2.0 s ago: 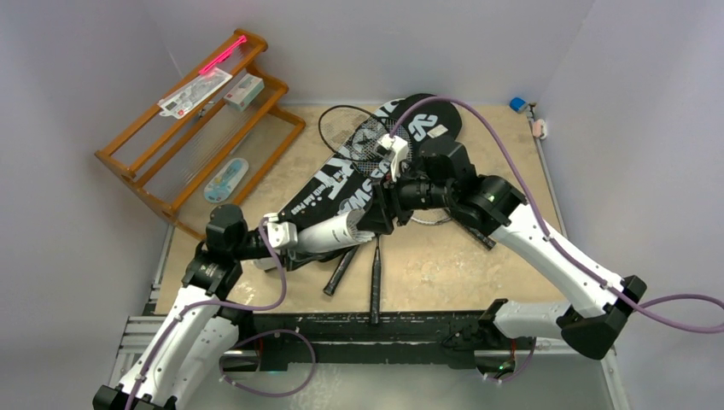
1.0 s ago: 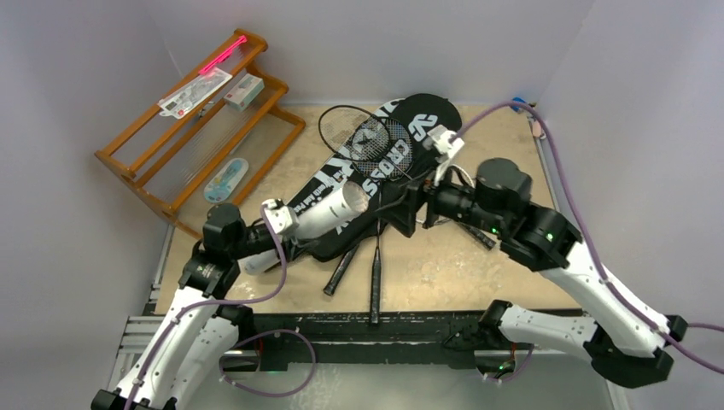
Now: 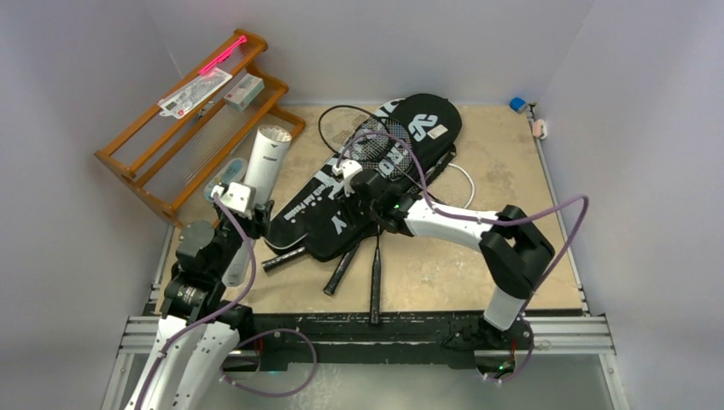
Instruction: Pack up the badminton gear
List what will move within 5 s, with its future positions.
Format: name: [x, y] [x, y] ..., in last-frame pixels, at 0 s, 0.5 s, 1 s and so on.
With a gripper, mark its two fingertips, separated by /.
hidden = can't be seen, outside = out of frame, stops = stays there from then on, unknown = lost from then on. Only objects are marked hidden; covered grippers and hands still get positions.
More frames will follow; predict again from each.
white shuttlecock tube: [253, 205] [261, 207] [269, 208] [292, 217] [303, 221] [307, 224] [309, 227] stops
clear round tube lid: [347, 207] hidden hidden [373, 176] [365, 179] [357, 186] [353, 195] [354, 199] stops
robot's left gripper: [251, 192]/[272, 200] [252, 192]/[273, 200] [273, 196]/[291, 209] [300, 208]/[312, 225] [311, 214]/[319, 232] [317, 220]/[323, 240] stops
robot's right gripper: [342, 217]/[352, 210] [339, 217]/[344, 213] [353, 195]/[353, 195] [375, 190]/[375, 190] [359, 193]/[359, 193] [349, 203]/[349, 203] [348, 212]/[350, 205] [353, 208]/[357, 196] [358, 191]/[358, 191] [347, 196]/[347, 196] [361, 198]/[361, 198]

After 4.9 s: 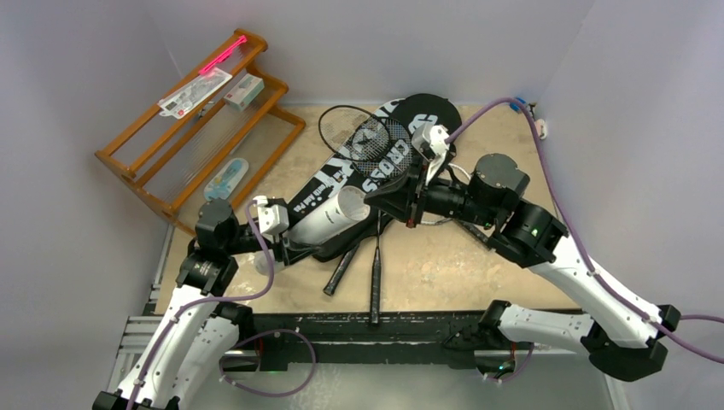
white shuttlecock tube: [311, 231] [311, 231] [309, 219] [308, 206] [311, 199] [343, 196] [402, 179] [460, 170] [488, 171] [499, 173] [506, 172]
clear round tube lid: [354, 203] [354, 203] [333, 168] [311, 132] [301, 110] [334, 108] [394, 98] [439, 102] [461, 113] [475, 121] [479, 121]
robot's left gripper: [320, 224]/[324, 246] [320, 226]/[324, 247] [317, 221]/[323, 241] [314, 194]/[324, 204] [323, 186]/[327, 191] [334, 190]/[337, 198] [298, 178]/[319, 186] [294, 194]/[320, 203] [287, 188]/[316, 198] [289, 185]/[320, 198] [290, 193]/[317, 204]
robot's right gripper: [364, 197]/[364, 197] [360, 202]/[360, 201] [394, 214]/[396, 211] [364, 245]/[379, 227] [331, 250]/[346, 231] [315, 239]/[328, 225] [408, 193]/[432, 186] [488, 180]/[509, 170] [476, 196]/[501, 182] [450, 170]/[478, 161] [409, 191]/[423, 185]

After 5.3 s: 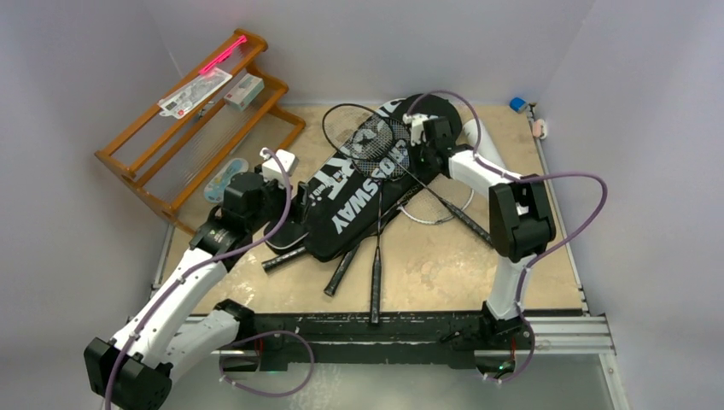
black badminton racket: [413, 179] [412, 181] [413, 183] [404, 198] [391, 217] [383, 230] [387, 226] [404, 221] [434, 231] [448, 228] [450, 225]
black badminton racket: [378, 222] [378, 222] [378, 222] [378, 222] [378, 222] [378, 222] [384, 217] [405, 210] [440, 218] [458, 213] [461, 209]
robot's left gripper: [286, 189]/[311, 200] [286, 188]/[310, 199] [287, 190]/[312, 201] [287, 191]/[312, 202] [288, 193]/[312, 204] [289, 194]/[313, 205] [290, 194]/[313, 206] [288, 194]/[316, 207] [308, 195]/[333, 205] [358, 192]/[374, 212] [364, 199]/[376, 216]
robot's right gripper: [410, 170]/[412, 169] [407, 173]/[416, 169] [419, 189]/[420, 188] [415, 172]/[415, 172] [385, 220]/[385, 220] [374, 223]/[384, 226] [378, 225]/[378, 225] [396, 211]/[396, 211] [426, 219]/[426, 219] [450, 222]/[450, 222] [455, 220]/[455, 220]

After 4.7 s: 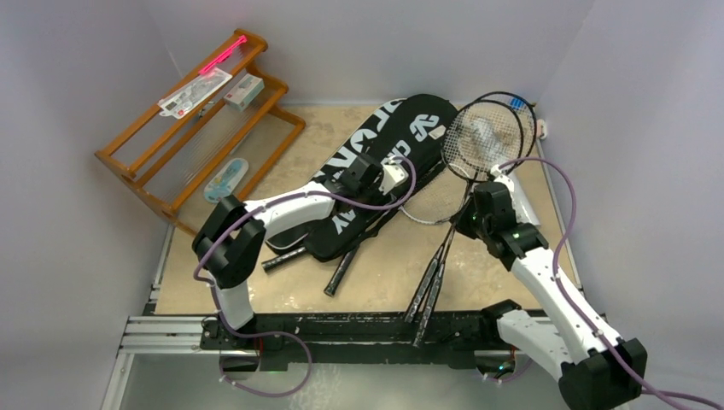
black badminton racket: [450, 223] [450, 226] [448, 241] [438, 243] [443, 240] [445, 238] [447, 236] [445, 239] [437, 242] [433, 248] [432, 249]
black badminton racket: [460, 207] [462, 211] [453, 227] [445, 231] [449, 232] [453, 232] [448, 222] [440, 225] [441, 233] stops
black Crossway racket bag: [385, 174] [385, 174] [385, 168] [375, 163] [363, 165] [358, 166] [346, 175] [342, 194] stops
robot's left gripper: [362, 193]/[374, 210] [363, 206]/[374, 224] [367, 206]/[369, 207] [360, 185]/[362, 186] [334, 172]/[336, 172] [317, 167]/[319, 168] [320, 183]/[322, 184] [349, 225]/[353, 228] [342, 209]/[355, 220] [337, 211]/[349, 219] [338, 207]/[350, 215]
robot's right gripper: [453, 219]/[454, 219] [454, 222]/[454, 222] [449, 232]/[449, 232] [436, 233]/[441, 234] [451, 233]/[451, 233] [461, 233]/[461, 233] [456, 219]/[457, 220] [446, 221]/[447, 221] [433, 213]/[446, 217] [383, 208]/[396, 211] [370, 210]/[380, 213]

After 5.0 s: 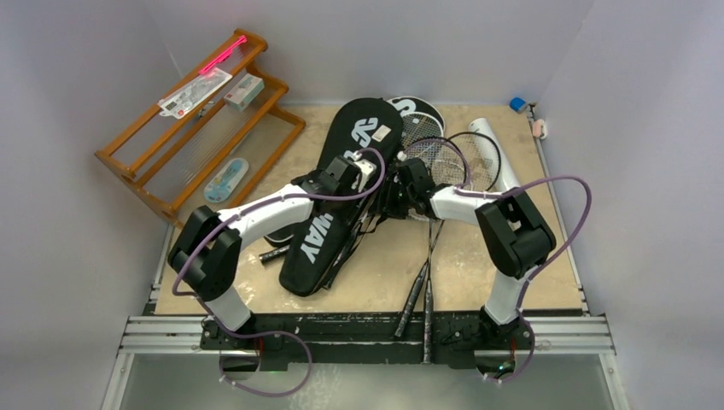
black Crossway racket bag: [342, 194] [339, 197] [336, 202] [336, 202] [336, 202] [336, 202] [338, 206] [345, 215] [352, 219] stops
robot's left gripper: [338, 208]/[351, 216] [336, 202]/[349, 211] [335, 200]/[348, 209] [330, 198]/[343, 207] [330, 198]/[343, 207] [330, 198]/[343, 207] [332, 200]/[346, 210] [346, 210]/[359, 222] [355, 224]/[367, 237] stops
robot's right gripper: [370, 211]/[381, 213] [370, 208]/[370, 208] [362, 203]/[378, 205] [377, 201]/[389, 203] [380, 200]/[395, 201] [379, 199]/[393, 200] [386, 192]/[386, 192] [393, 212]/[393, 212] [400, 247]/[415, 247] [394, 236]/[403, 239] [389, 234]/[396, 237]

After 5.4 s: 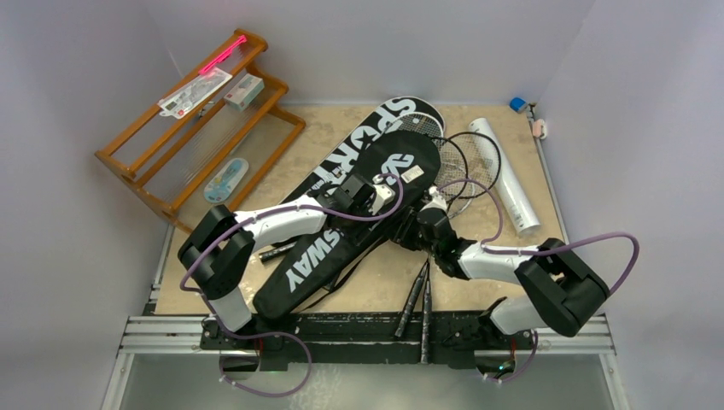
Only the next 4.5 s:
robot's left gripper: [351, 225]/[363, 238] [352, 225]/[363, 237] [352, 225]/[364, 238] [355, 228]/[366, 240] [355, 227]/[367, 240] [353, 226]/[364, 238] [351, 225]/[362, 236] [346, 217]/[346, 218] [345, 208]/[347, 209] [354, 221]/[366, 233]
robot's right gripper: [386, 230]/[393, 233] [384, 229]/[390, 232] [385, 230]/[389, 232] [381, 228]/[389, 231] [372, 222]/[380, 225] [375, 220]/[375, 220] [373, 215]/[373, 215] [375, 215]/[375, 215] [380, 215]/[380, 215] [381, 216]/[381, 216]

